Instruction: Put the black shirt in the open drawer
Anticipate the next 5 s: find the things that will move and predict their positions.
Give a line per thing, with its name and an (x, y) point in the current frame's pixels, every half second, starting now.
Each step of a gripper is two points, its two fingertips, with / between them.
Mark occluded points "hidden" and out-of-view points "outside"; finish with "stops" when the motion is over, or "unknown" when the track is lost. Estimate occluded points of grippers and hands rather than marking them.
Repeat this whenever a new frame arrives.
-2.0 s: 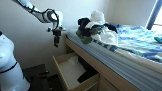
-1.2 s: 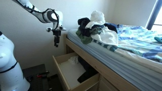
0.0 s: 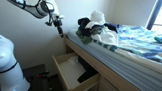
gripper: (63, 38)/(63, 36) (68, 29)/(68, 29) (72, 24)/(70, 24) (72, 24)/(70, 24) (76, 19)/(73, 18) (79, 17)/(76, 17) (81, 19)/(77, 18) (82, 26)/(79, 24) (84, 28)/(83, 27) (84, 25)/(84, 25) (82, 17)/(81, 17)

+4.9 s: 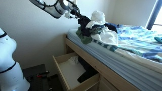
black shirt: (86, 25) (83, 22) (80, 19) (79, 18) (78, 16) (77, 16) (73, 17) (58, 20) (57, 21) (59, 25) (61, 30)
white garment: (96, 19) (96, 19) (96, 19) (96, 19) (96, 19) (96, 19) (93, 20) (80, 30) (68, 59) (67, 69) (69, 70)
green garment: (88, 35) (88, 34) (88, 34) (88, 34) (88, 34) (88, 34) (88, 34) (90, 32) (89, 31) stops
gripper: (83, 19)/(82, 19) (79, 12)/(78, 12) (74, 5)/(74, 5) outside outside outside outside outside outside outside outside

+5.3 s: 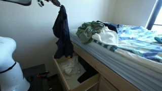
black shirt: (63, 34) (63, 41) (62, 48) (62, 54) (61, 55) (60, 56) (61, 57) (62, 59) (63, 62) (64, 62) (64, 63)
gripper: (63, 8)/(63, 8) (65, 21)/(65, 21) (64, 30)/(63, 30) (61, 36)/(61, 36) (59, 41)/(59, 40) (59, 41)/(59, 41) (60, 42)/(60, 41) (63, 48)/(62, 48) (63, 53)/(63, 53) (64, 55)/(64, 54) (67, 57)/(67, 57)

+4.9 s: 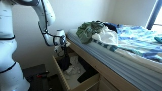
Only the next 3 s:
gripper: (67, 57)/(67, 56) (67, 58)/(67, 58) (66, 59)/(66, 59) (66, 61)/(66, 60) (66, 61)/(66, 58) (64, 58)/(65, 54) (63, 56)/(63, 52)

